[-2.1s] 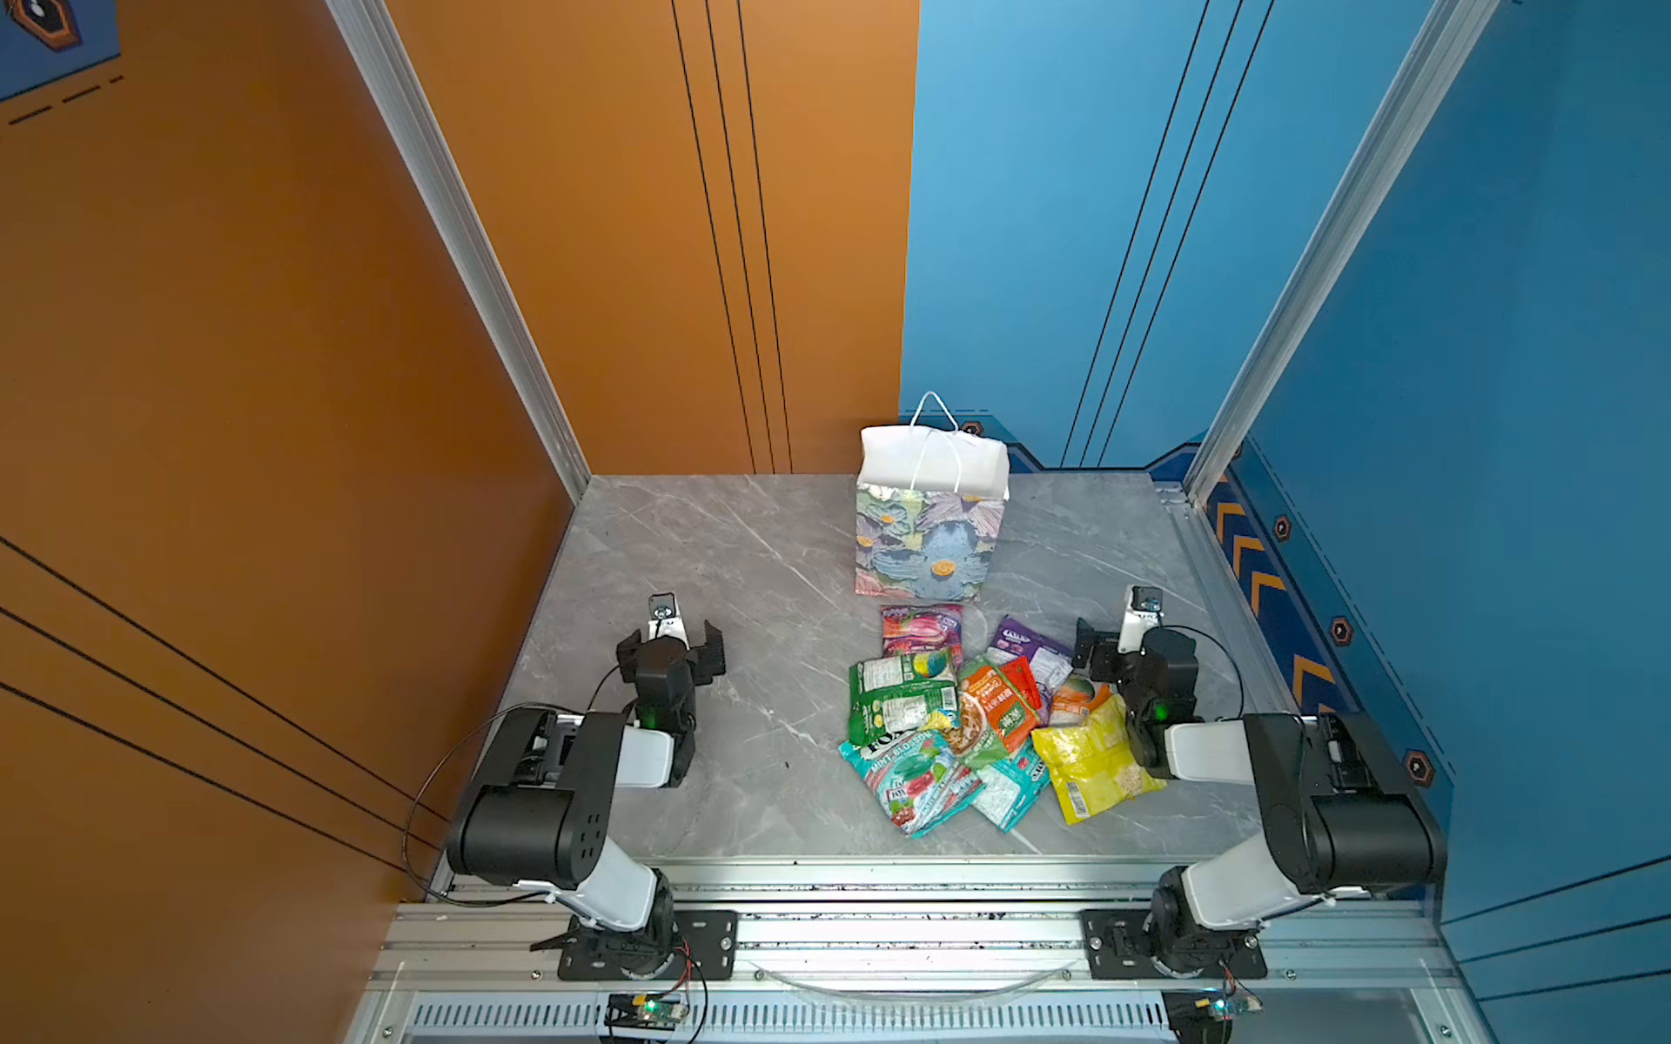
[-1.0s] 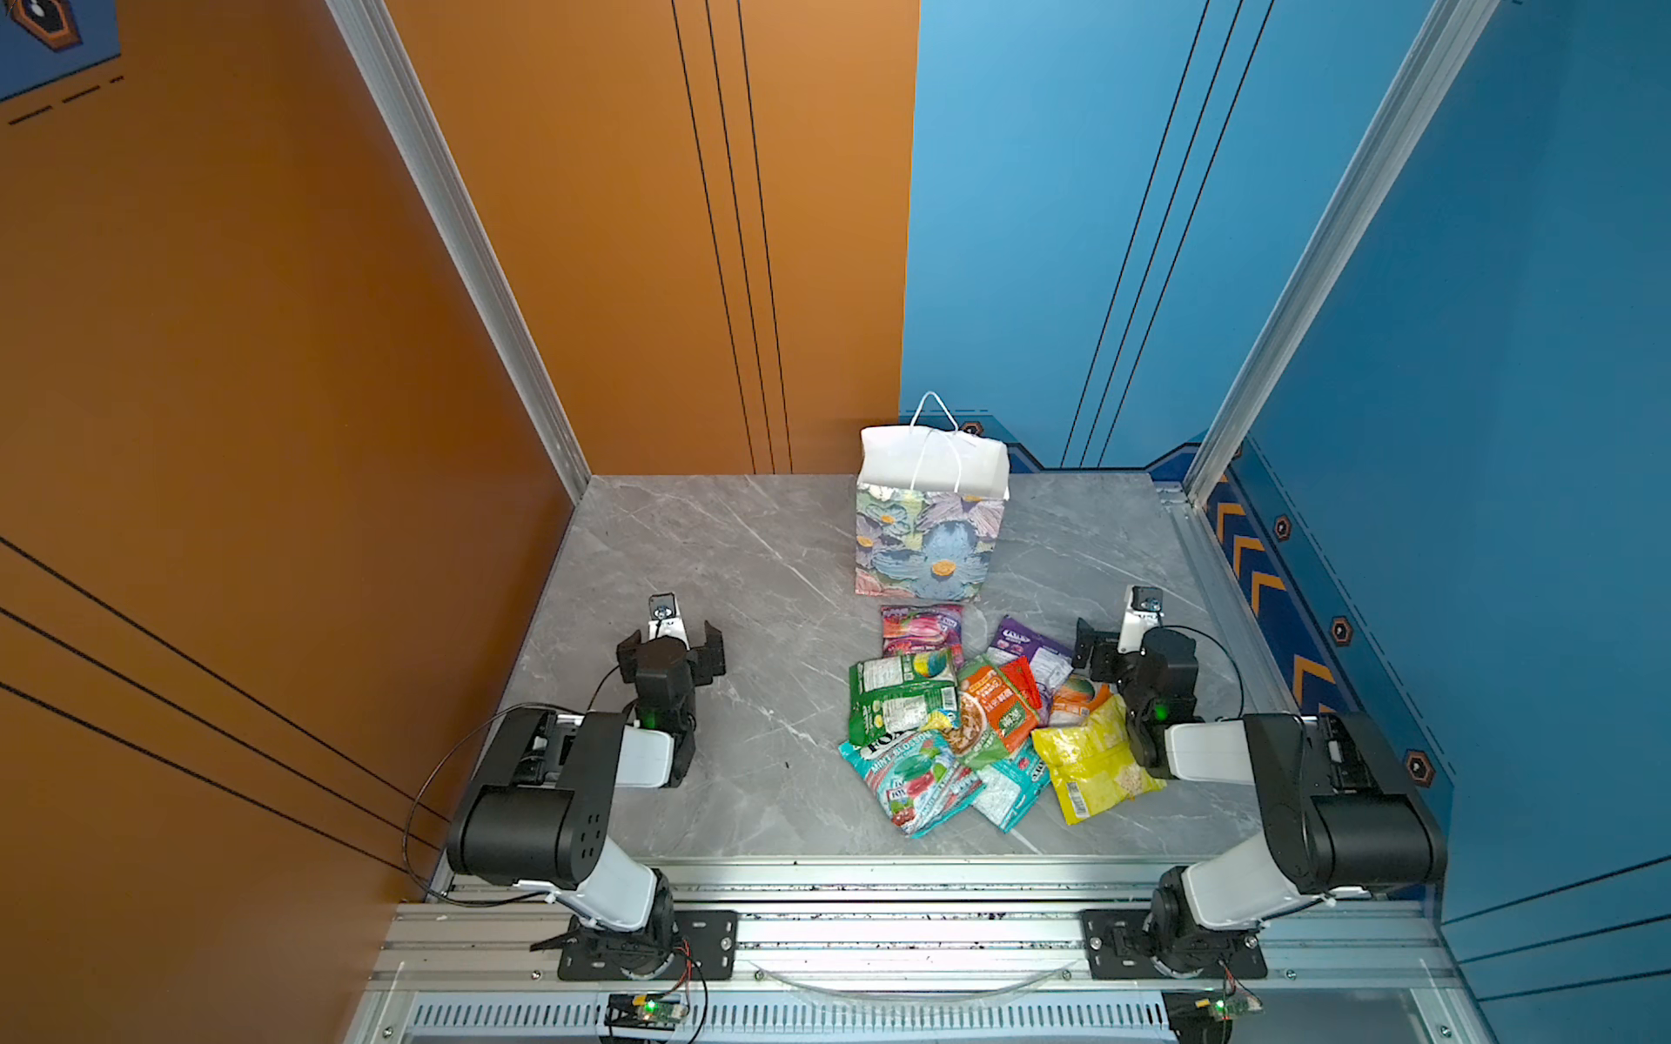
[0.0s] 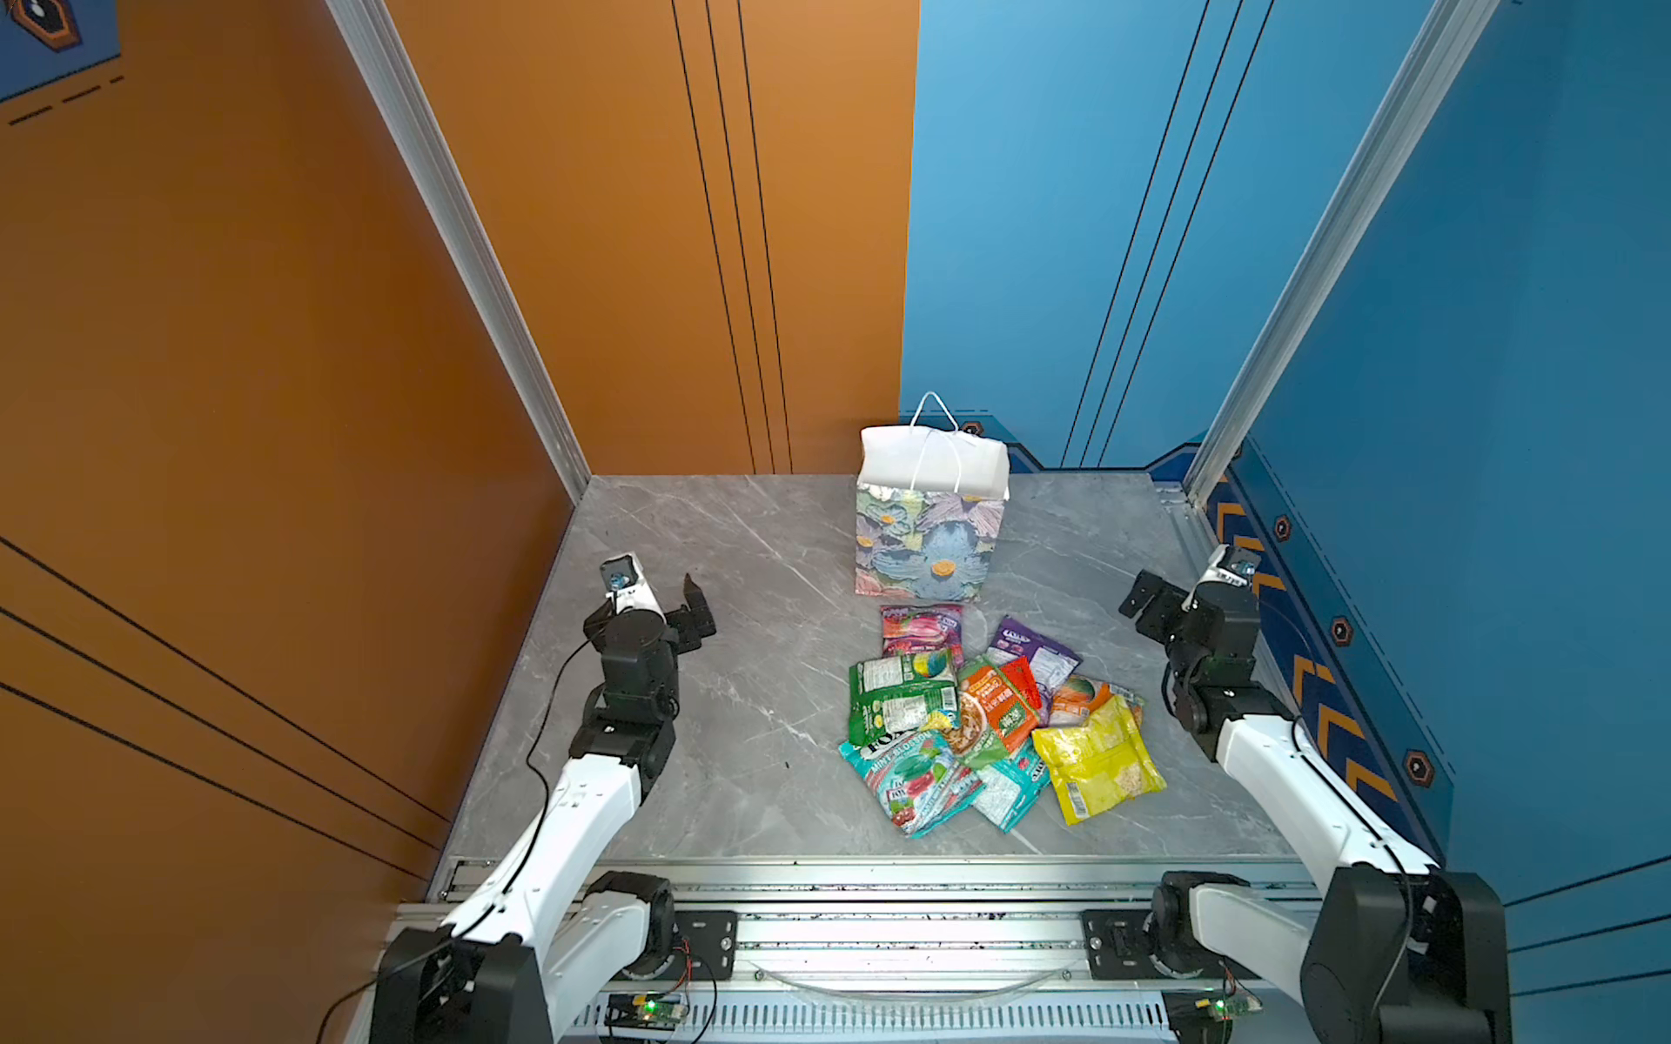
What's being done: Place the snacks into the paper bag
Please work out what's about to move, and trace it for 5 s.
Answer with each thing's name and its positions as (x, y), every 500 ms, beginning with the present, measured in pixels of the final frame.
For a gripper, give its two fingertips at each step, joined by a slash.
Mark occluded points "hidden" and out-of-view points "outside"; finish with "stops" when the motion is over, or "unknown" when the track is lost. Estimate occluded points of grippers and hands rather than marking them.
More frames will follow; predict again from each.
floral paper bag: (930, 514) (930, 514) (930, 514) (930, 514) (930, 514) (930, 514) (930, 512) (928, 512) (911, 512) (866, 521) (817, 554)
robot's left gripper: (618, 602)/(685, 582) (648, 546)/(714, 531) (700, 477)/(760, 468) (771, 442)/(819, 436) (826, 444)/(864, 440) (846, 450)/(872, 448) (856, 454)/(870, 454) (860, 453)/(862, 453) (852, 453)/(852, 453) (809, 452)/(809, 452) (742, 530)/(742, 530)
robot's right gripper: (1141, 574)/(1205, 604) (1107, 598)/(1172, 625) (1089, 611)/(1155, 636) stops

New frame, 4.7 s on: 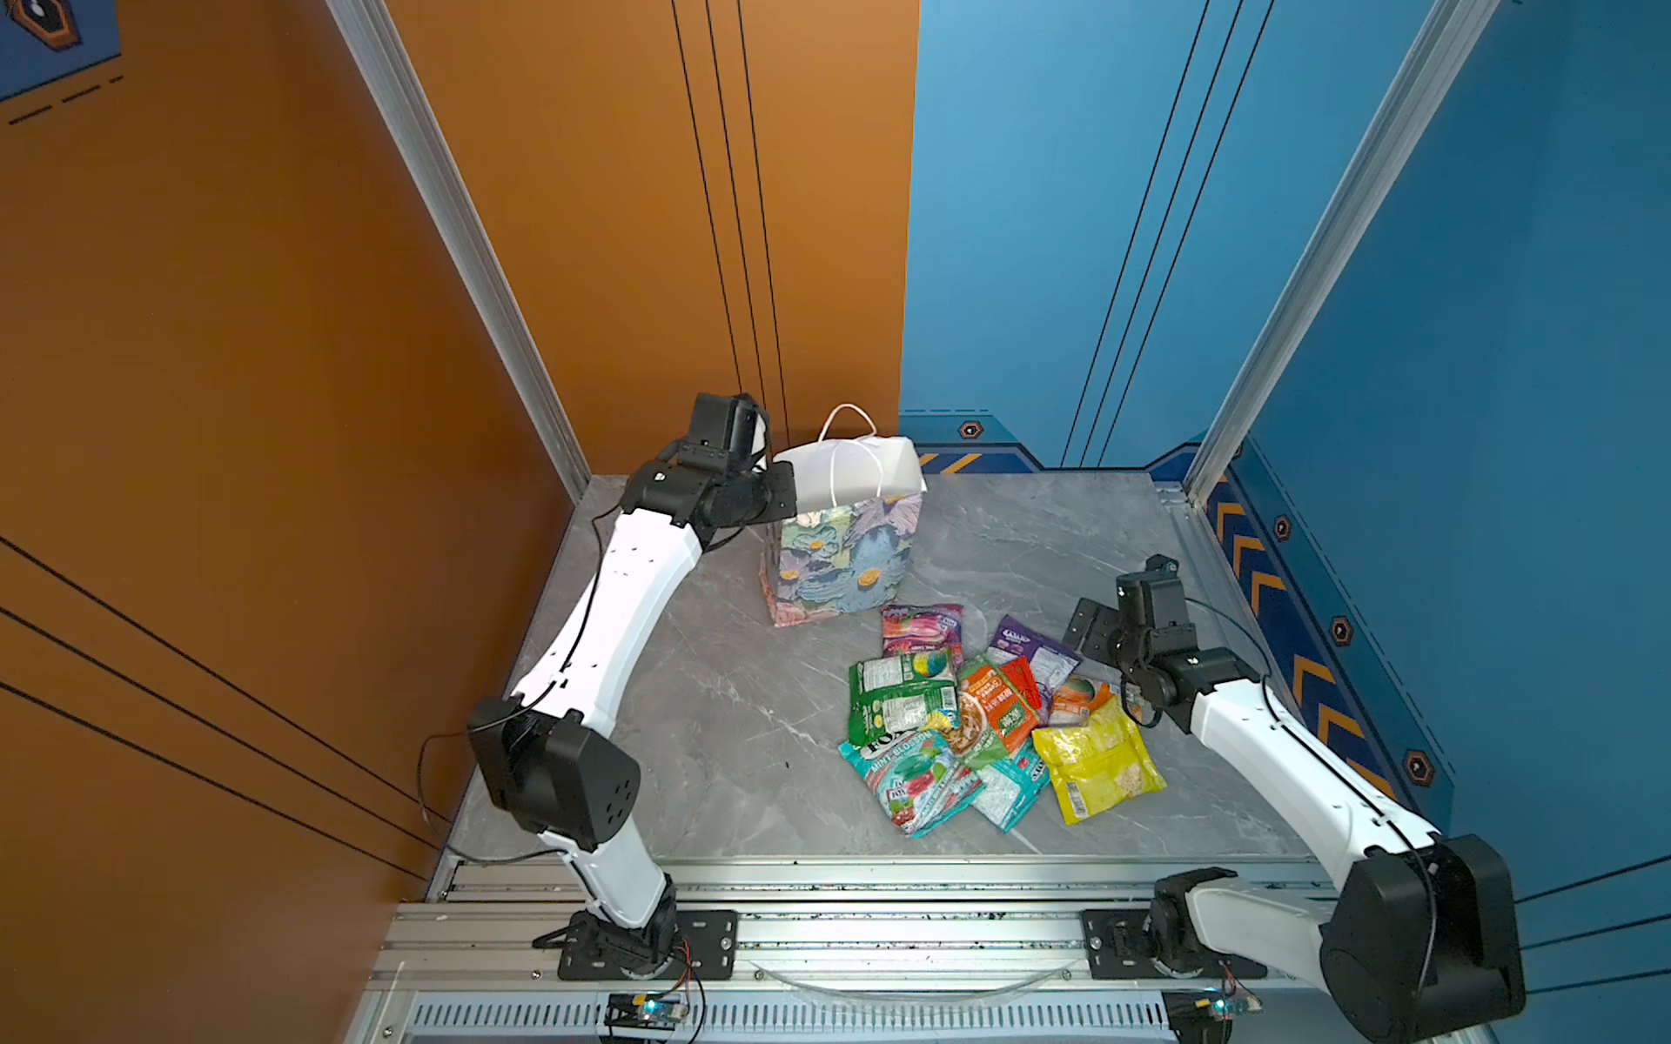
floral paper bag: (843, 527) (799, 572) (773, 598) (773, 598) (773, 598) (772, 595) (765, 584) (755, 591) (758, 597) (781, 608) (787, 600)
robot's left gripper: (782, 486)/(783, 486) (732, 556)/(732, 556) (689, 580)/(710, 572) (649, 513)/(717, 505) (660, 508)/(722, 513) (681, 511)/(724, 519) (700, 521)/(700, 521) (699, 554)/(699, 554) (708, 576)/(708, 576) (730, 572)/(730, 572) (741, 560)/(741, 560)
robot's right gripper: (1077, 618)/(1142, 643) (1076, 600)/(1141, 625) (1062, 603)/(1124, 630) (1045, 601)/(1104, 628) (1042, 600)/(1100, 627) (1041, 603)/(1097, 630) (1037, 604)/(1087, 628) (936, 622)/(977, 630) (930, 675)/(968, 682) (923, 679)/(957, 688) (920, 678)/(941, 685)

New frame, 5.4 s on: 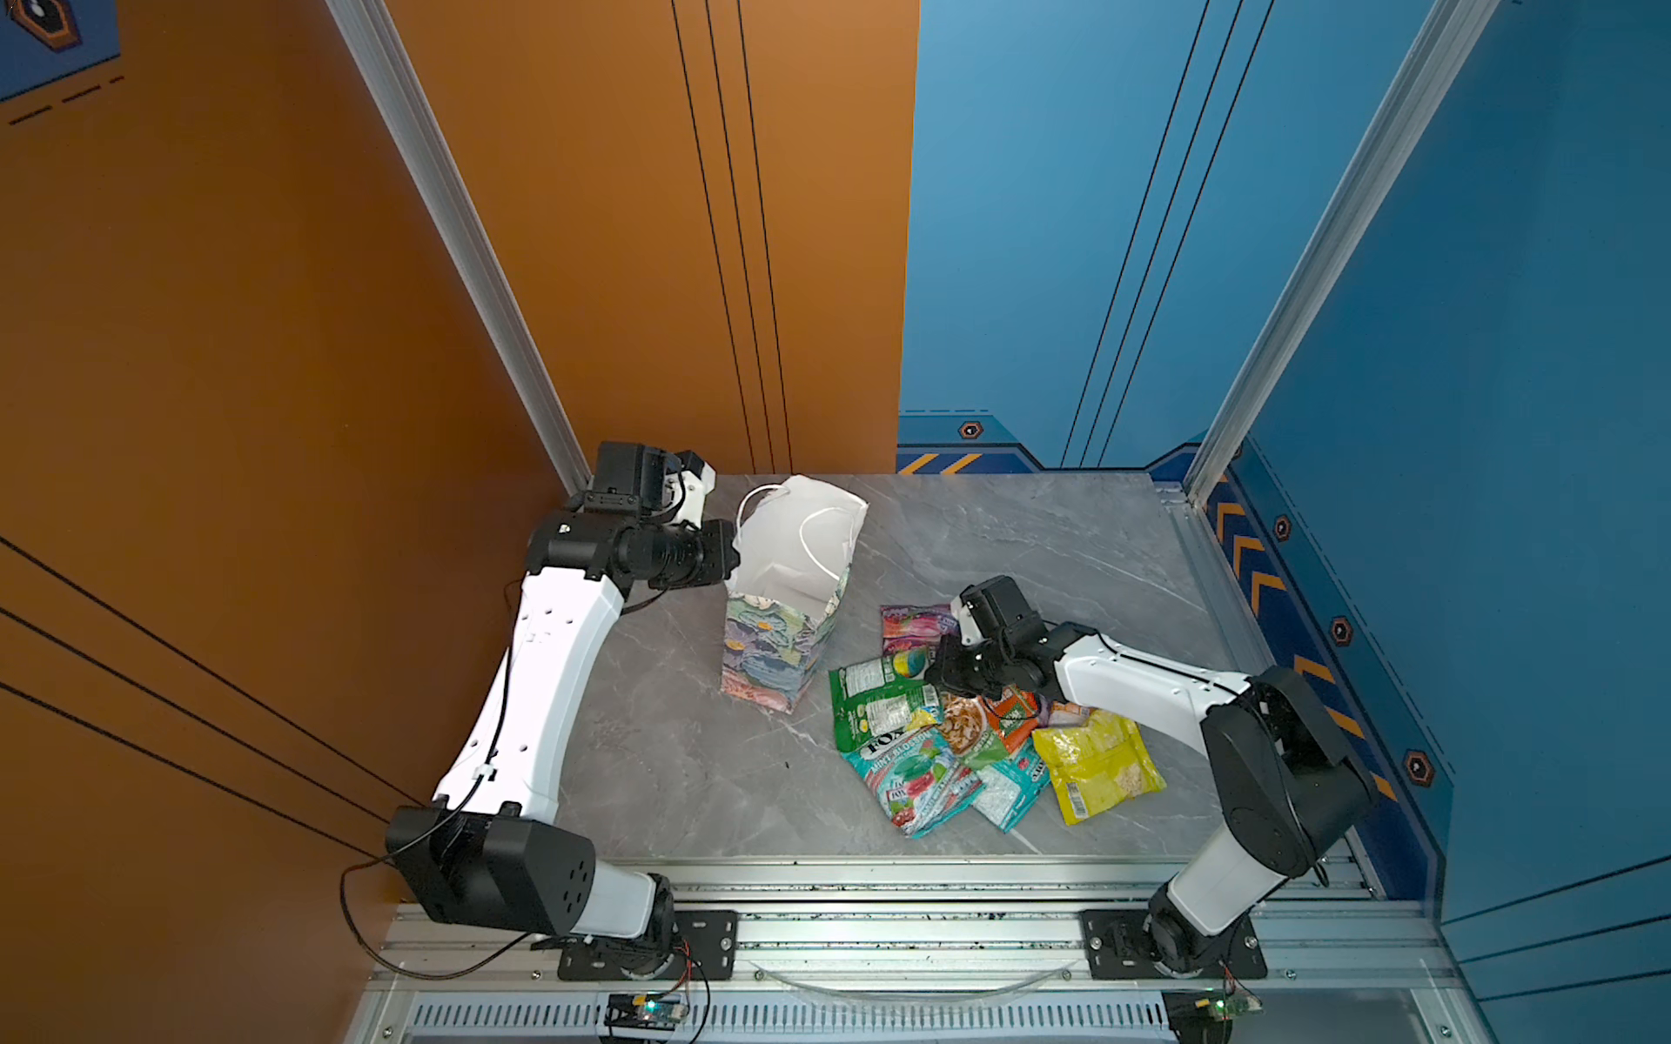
green snack packet: (885, 697) (914, 634) (927, 540) (945, 452) (859, 446) (872, 499) (862, 526) (829, 570) (813, 596) (811, 620) (817, 654)
robot's right gripper: (926, 677)/(928, 677) (916, 607)/(917, 607) (937, 522)/(938, 523) (960, 440)/(961, 440) (880, 428)/(881, 428) (883, 480)/(884, 480) (880, 506)/(881, 505) (844, 547)/(845, 547) (821, 574)/(822, 574) (812, 575)/(814, 575) (882, 490)/(919, 496)

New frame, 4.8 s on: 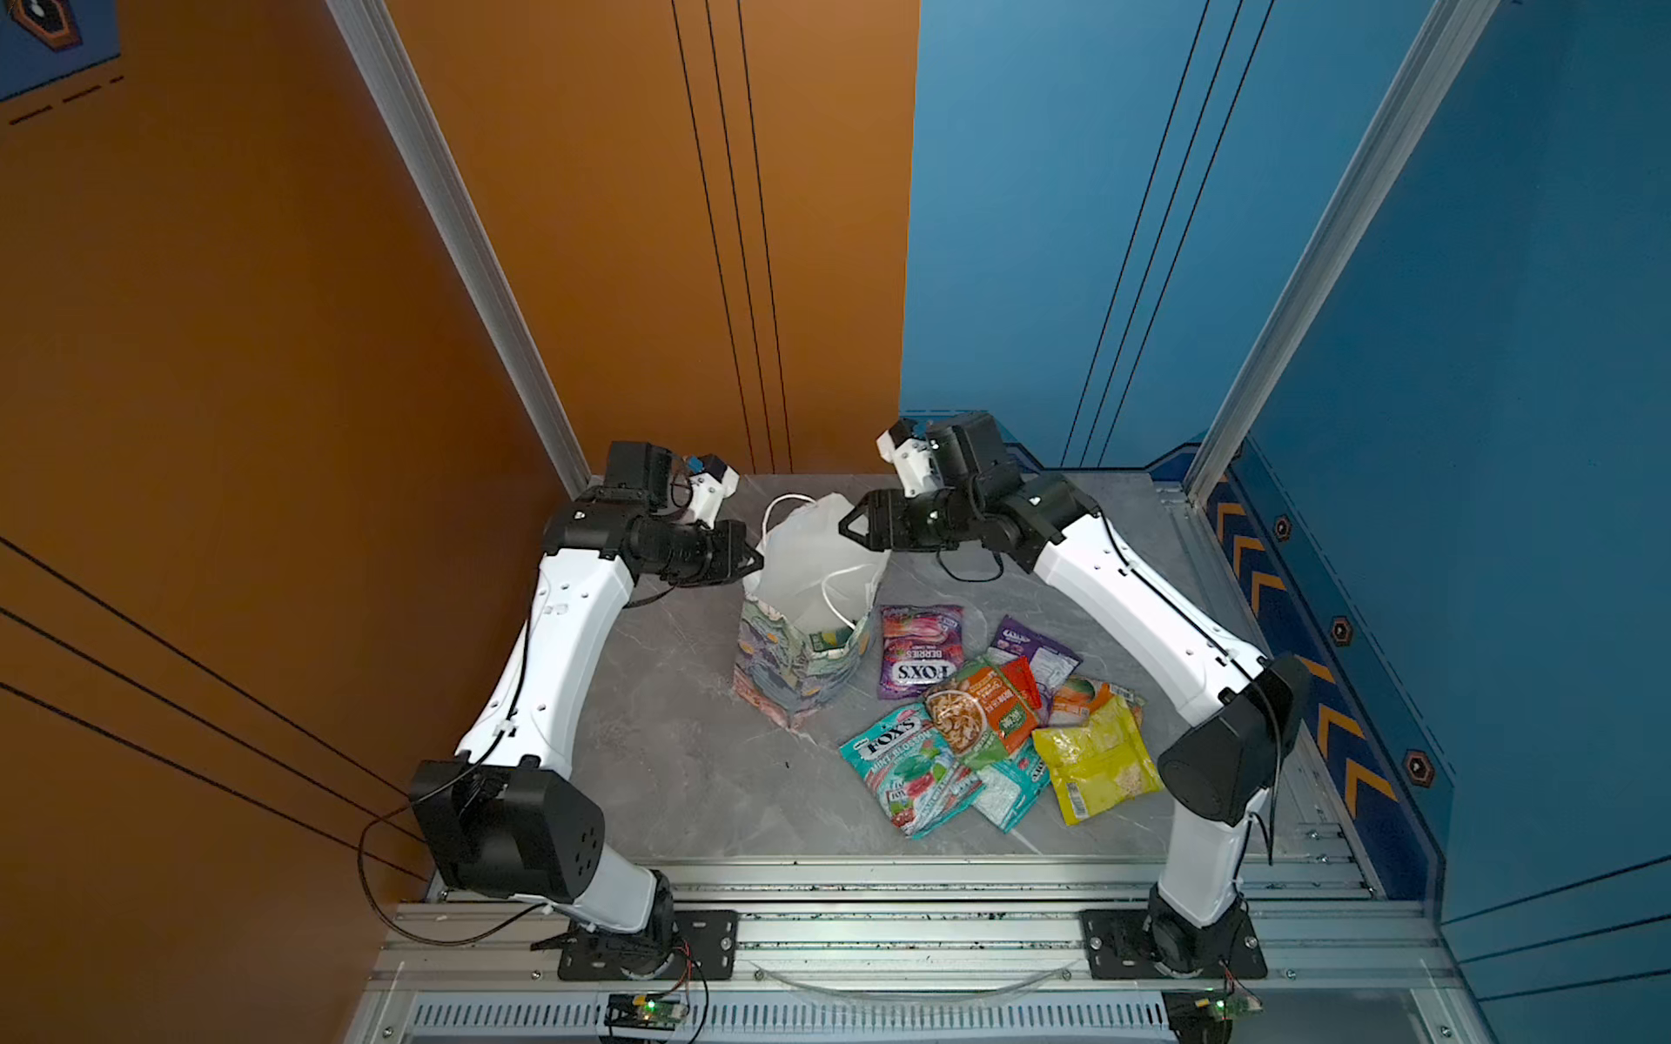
teal Fox's candy packet: (909, 767) (909, 767) (909, 767) (908, 767) (904, 767) (895, 763) (882, 747) (881, 711) (894, 658) (928, 591) (914, 510)
robot's right gripper: (840, 530)/(871, 531) (936, 519)/(977, 528) (951, 693)/(998, 711) (940, 784)/(979, 808) (943, 794)/(969, 819) (932, 783)/(944, 797) (912, 761)/(913, 762) (892, 713)/(894, 713) (908, 670)/(910, 670) (940, 591)/(941, 591) (933, 511)/(934, 511)

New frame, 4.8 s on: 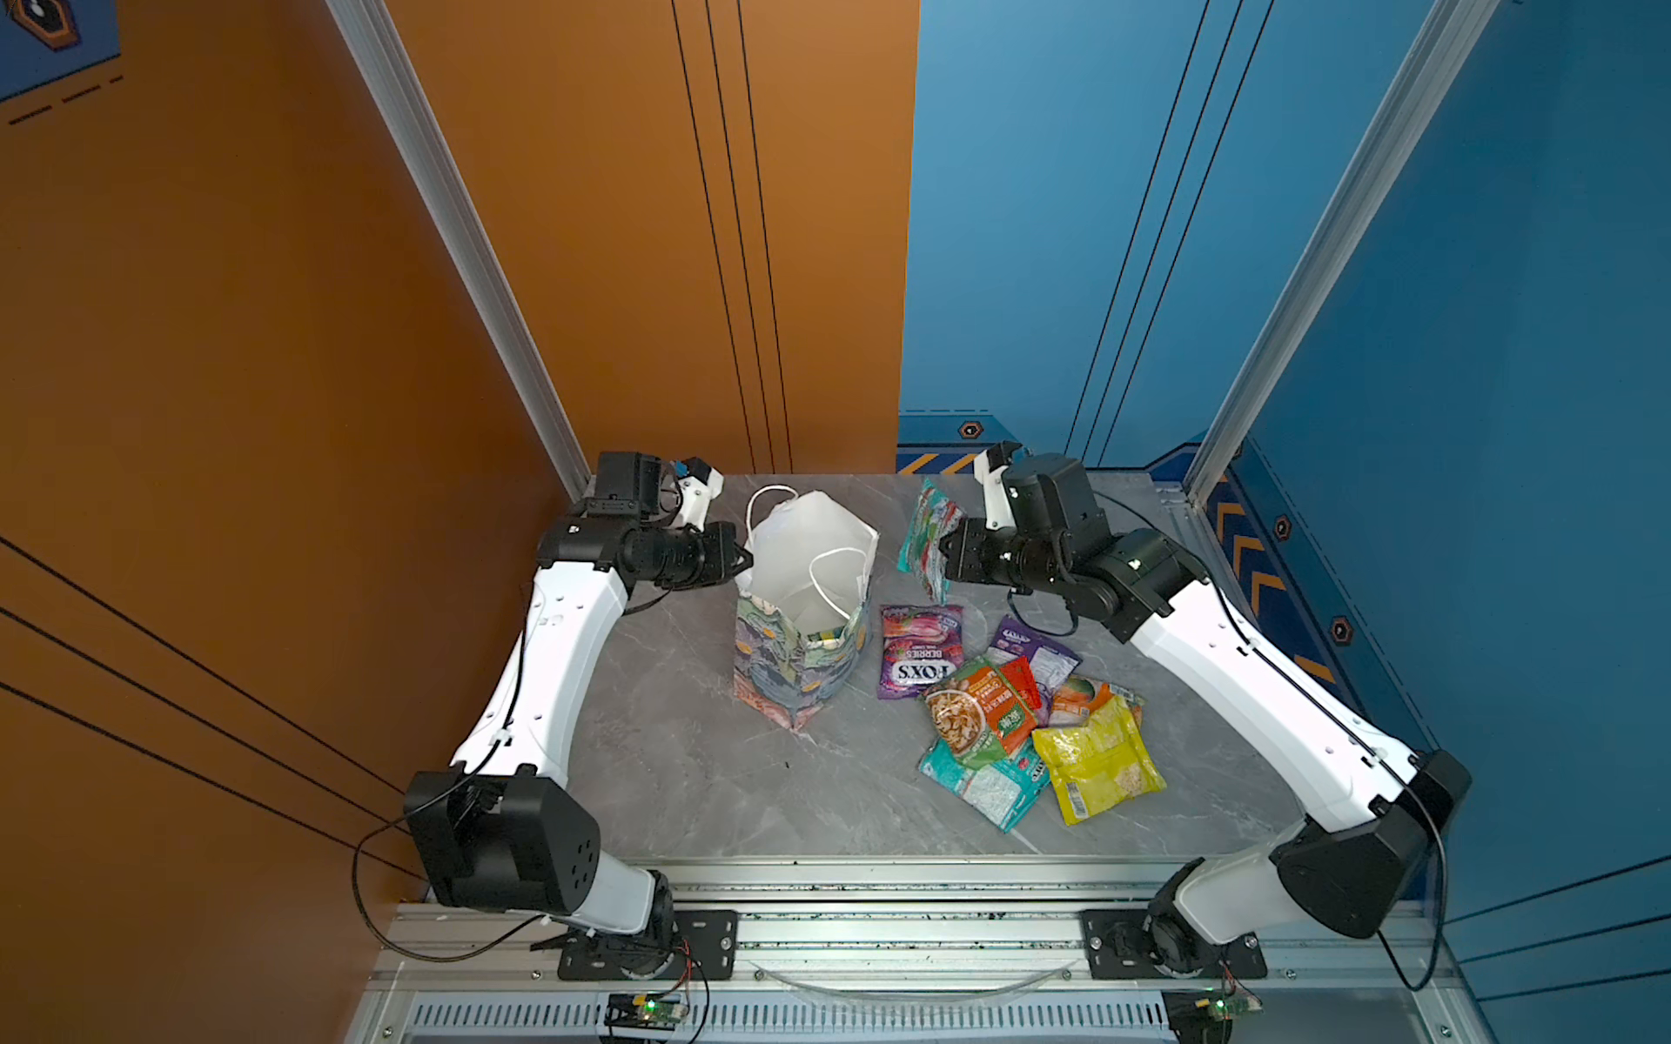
teal Fox's candy packet: (930, 540) (890, 464) (853, 479) (838, 530) (831, 537) (828, 545) (823, 573) (815, 613) (814, 633) stops
robot's right gripper: (941, 546)/(943, 546) (911, 459)/(912, 459) (867, 485)/(868, 485) (858, 536)/(859, 536) (854, 544)/(855, 544) (846, 535)/(847, 534) (855, 566)/(857, 565) (825, 572)/(826, 571) (886, 453)/(925, 452) (969, 540)/(1025, 549) (1029, 677)/(1092, 709)

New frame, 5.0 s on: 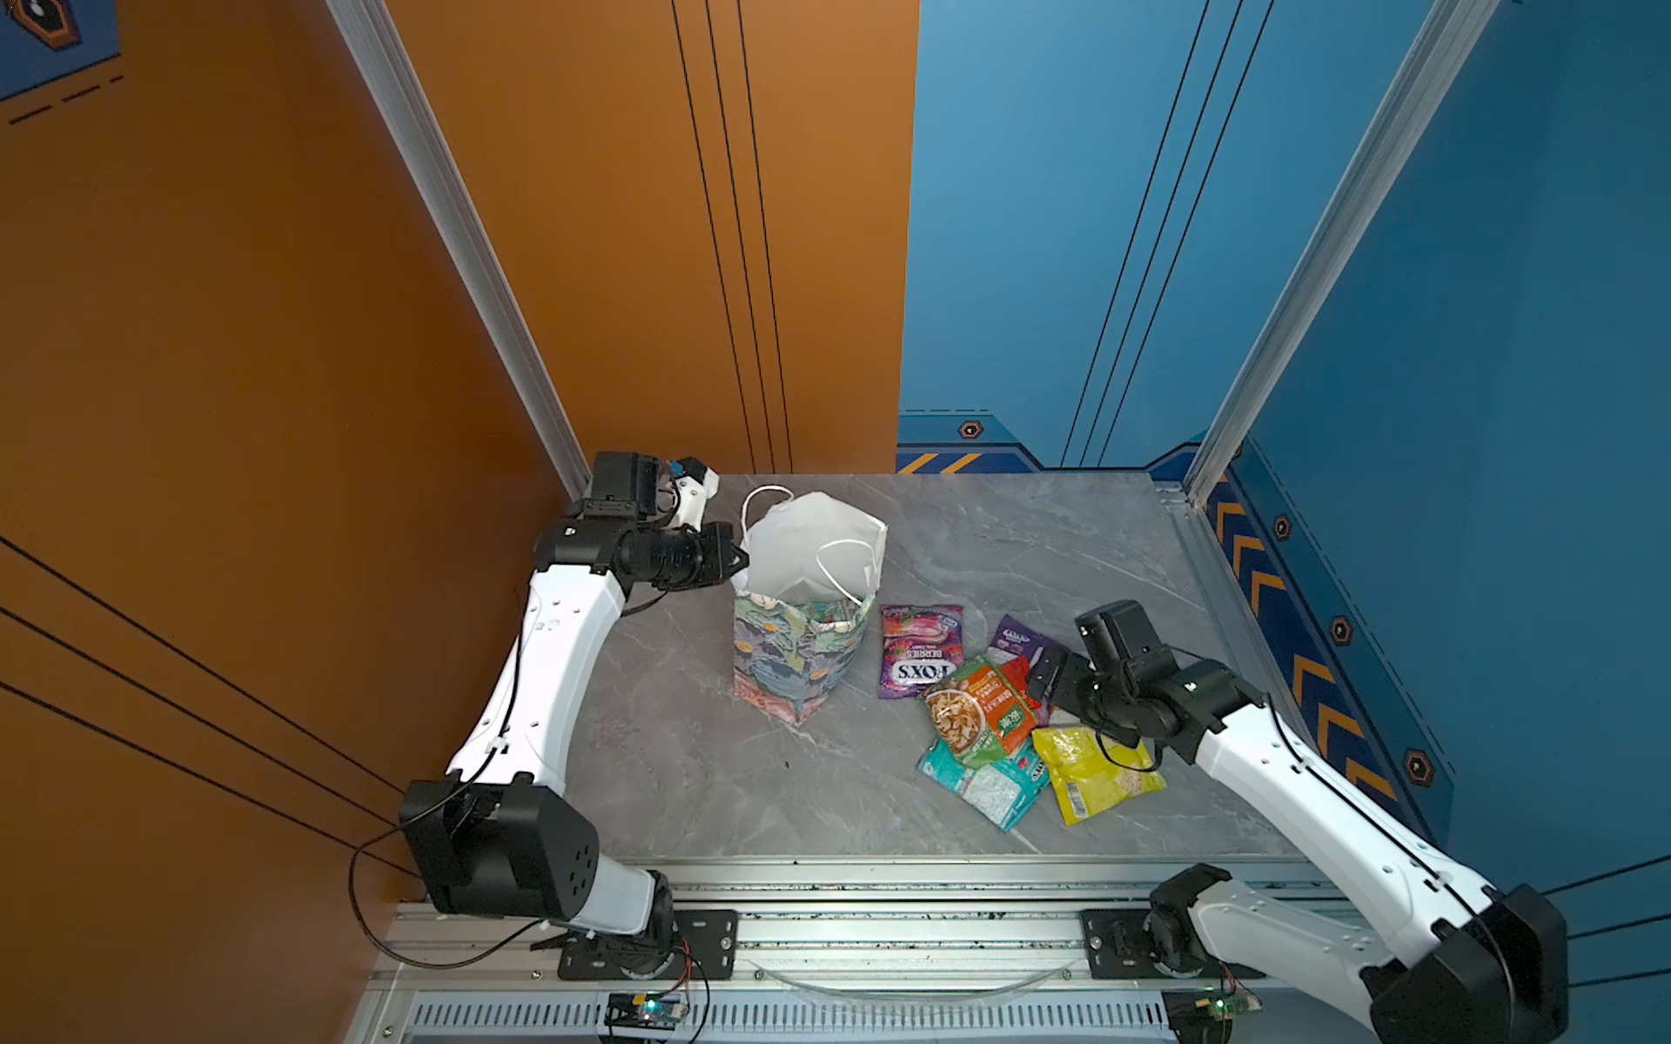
yellow snack packet: (1097, 760) (1095, 764) (1089, 758) (1076, 728) hidden (1086, 675) (1089, 673) (1084, 661) (1092, 642) (1101, 633) (1103, 630)
robot's right gripper: (1029, 677)/(1092, 710) (1060, 740)/(1125, 783) (1050, 762)/(1106, 810) (1029, 713)/(1081, 750) (993, 656)/(1043, 679) (1102, 656)/(1138, 692) (1116, 680)/(1146, 721) (1104, 669)/(1127, 700) (1107, 677)/(1113, 684) (1104, 664)/(1117, 684) (1126, 671)/(1139, 695)

